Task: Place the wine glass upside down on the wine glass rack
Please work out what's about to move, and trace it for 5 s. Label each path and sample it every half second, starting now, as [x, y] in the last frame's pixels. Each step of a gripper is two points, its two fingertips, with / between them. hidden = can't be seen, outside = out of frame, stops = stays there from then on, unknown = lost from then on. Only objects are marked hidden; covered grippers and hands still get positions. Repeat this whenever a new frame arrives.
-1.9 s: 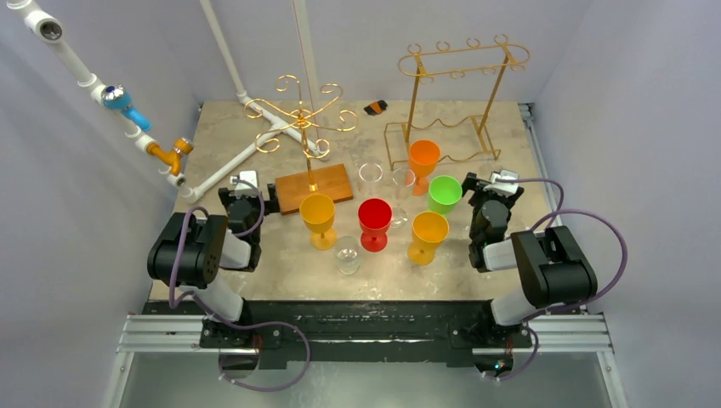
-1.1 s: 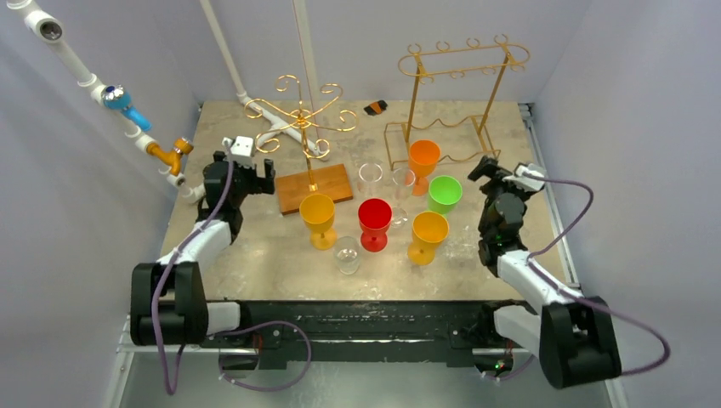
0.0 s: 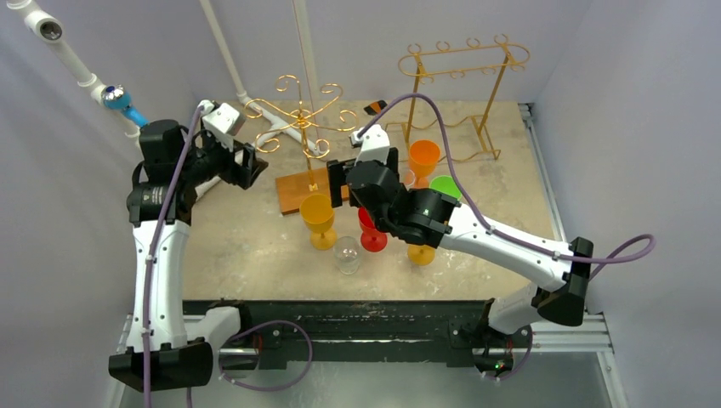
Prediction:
robot's left gripper: [243, 146]/[267, 162] [252, 134]/[274, 152] [273, 135]/[285, 147] [272, 135]/[287, 149] [272, 138]/[282, 148] [273, 136]/[283, 146] [274, 139]/[285, 147] [272, 145]/[283, 153] [269, 145]/[286, 159] [257, 129]/[288, 160] [263, 142]/[286, 162]
robot's right gripper: [334, 179]/[372, 170] [313, 192]/[350, 179] [330, 154]/[365, 147] [332, 107]/[365, 105] [344, 122]/[357, 121] [355, 129]/[358, 129] [345, 117]/[353, 117] [352, 115]/[373, 115] [355, 127]/[380, 127] [378, 143]/[407, 144] [358, 132]/[385, 130]

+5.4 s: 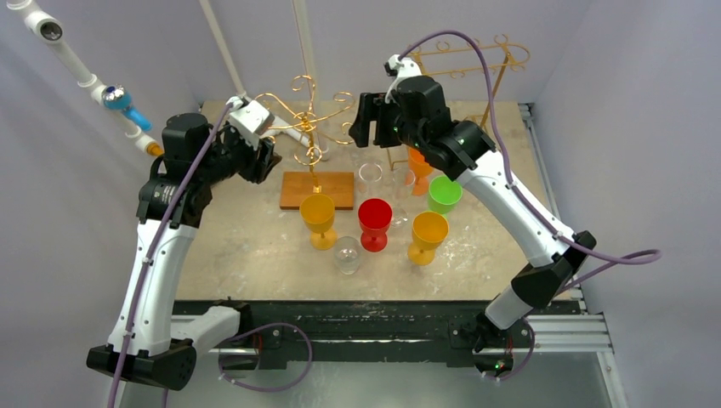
clear wine glass: [348, 256] [348, 256] [348, 256] [348, 256] hidden hidden [348, 256] hidden hidden hidden [342, 205]
robot's left gripper: [266, 144]/[280, 156] [269, 145]/[275, 150] [279, 154]/[281, 156] [249, 107]/[284, 140] [243, 113]/[279, 145] [236, 122]/[274, 155] [239, 126]/[275, 160] stops
robot's right gripper: [352, 130]/[380, 126] [359, 148]/[383, 145] [346, 135]/[364, 134] [346, 164]/[377, 157] [319, 265]/[336, 252] [323, 268]/[339, 255] [335, 274]/[345, 266] [325, 259]/[340, 248] [333, 261]/[346, 252] [338, 265]/[340, 263] [338, 247]/[341, 245]

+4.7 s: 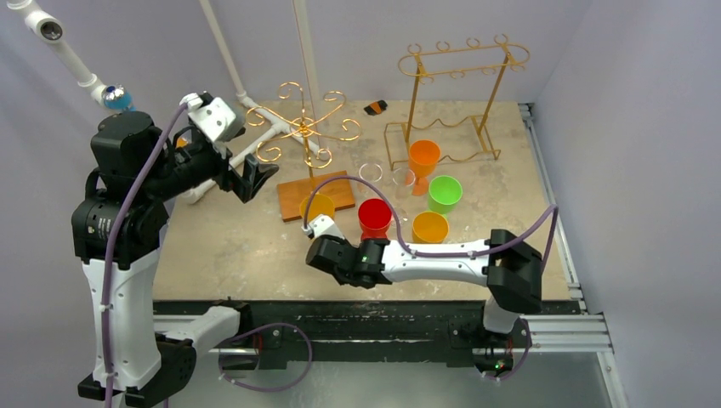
clear wine glass: hidden [342, 205] [329, 188] [312, 178] [297, 172] [289, 175] [281, 176] [279, 192] [272, 200] [266, 204] [272, 204]
robot's left gripper: [244, 129]/[277, 166] [248, 131]/[280, 171] [266, 168]/[288, 212] [272, 159]/[287, 181] [284, 162]/[286, 165] [270, 153]/[273, 157] [254, 140]/[257, 145] [257, 154]/[260, 159] [259, 160]/[262, 165] [255, 166]/[257, 171] [253, 168]/[257, 176]
robot's right gripper: [340, 265]/[343, 263] [338, 215]/[341, 213] [323, 191]/[326, 189] [298, 184]/[301, 182] [282, 187]/[286, 184] [264, 220]/[289, 198] [269, 229]/[300, 201] [297, 218]/[329, 190] [270, 226]/[297, 194] [258, 234]/[280, 202] [262, 240]/[279, 215]

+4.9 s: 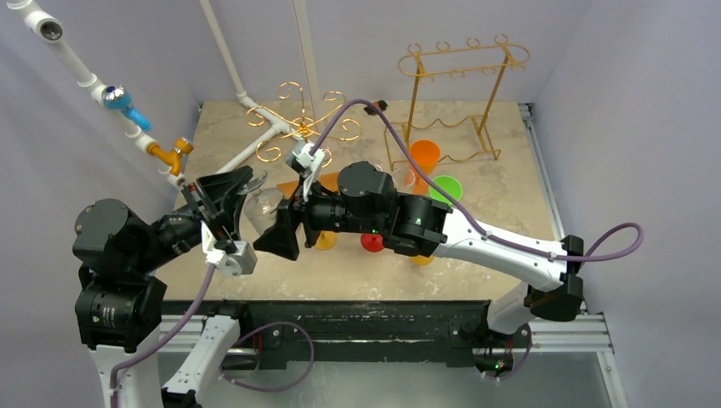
clear wine glass: [263, 206] [301, 198] [339, 190] [339, 183] [346, 166] [338, 165] [329, 165] [321, 166] [319, 170] [323, 170] [326, 169]
robot's left gripper: [252, 168]/[254, 173] [240, 137]/[269, 186] [243, 124]/[270, 160] [251, 141]/[269, 165] [258, 152]/[274, 174] [258, 152]/[273, 173] [259, 151]/[273, 173] [260, 152]/[271, 169] [260, 151]/[268, 164] stops
robot's right gripper: [257, 239]/[273, 216] [297, 221]/[318, 201] [330, 215]/[353, 197] [329, 202]/[353, 185] [337, 190]/[361, 175] [328, 187]/[351, 173] [321, 186]/[343, 171] [317, 188]/[338, 171] [312, 194]/[333, 175] [312, 191]/[333, 173] [310, 186]/[332, 173]

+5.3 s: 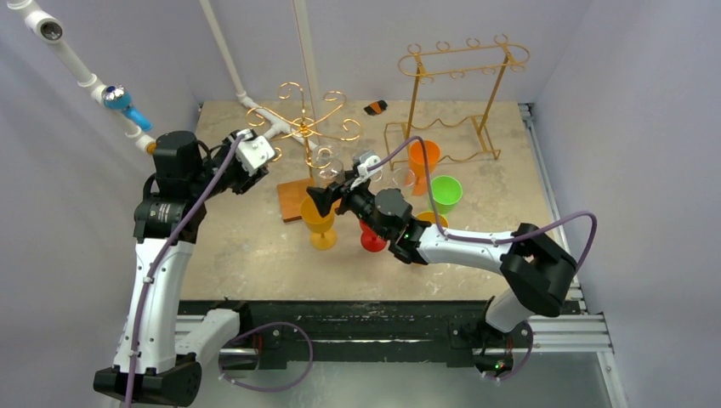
gold rack with wooden base: [310, 159] [310, 159] [310, 159] [310, 163] [310, 163] [310, 163] [316, 158] [322, 152] [327, 148] stops
robot's left gripper: [256, 149]/[268, 164] [255, 148]/[270, 168] [257, 151]/[271, 172] [264, 156]/[271, 167] [257, 148]/[275, 176] [262, 144]/[278, 172] [268, 148]/[279, 165] [272, 138]/[282, 153] [276, 136]/[285, 150] [278, 129]/[293, 149] [285, 141]/[299, 160]
robot's right gripper: [309, 187]/[333, 172] [319, 190]/[347, 171] [337, 156]/[366, 139] [338, 93]/[369, 88] [330, 102]/[355, 100] [325, 101]/[339, 101] [334, 101]/[342, 102] [351, 99]/[359, 101] [357, 101]/[366, 103] [361, 102]/[370, 104] [356, 105]/[363, 107]

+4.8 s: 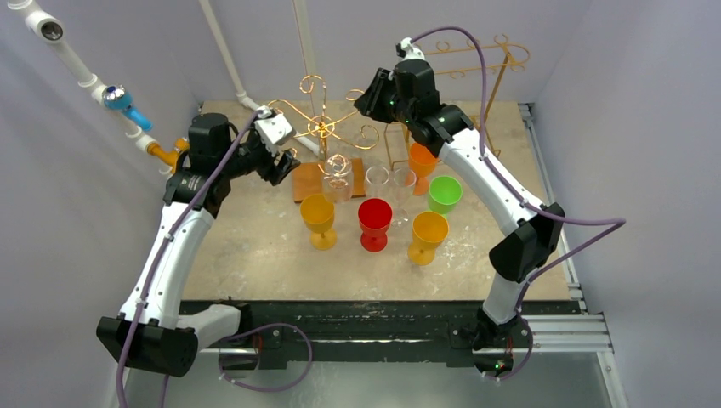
robot's left gripper: [284, 140]/[299, 161] [286, 135]/[299, 153] [285, 134]/[298, 151] [284, 133]/[298, 150] [284, 135]/[297, 152] [285, 136]/[298, 154] [280, 126]/[301, 153] [274, 114]/[297, 144] [289, 120]/[300, 145] [297, 126]/[301, 137] [298, 124]/[302, 134]
robot's right gripper: [355, 104]/[363, 106] [358, 106]/[366, 108] [342, 113]/[367, 120] [357, 124]/[380, 129] [366, 142]/[369, 142] [367, 144]/[368, 144] [367, 147]/[368, 148] [365, 146]/[366, 147] [368, 149]/[368, 149] [367, 149]/[367, 149] [365, 151]/[368, 155]

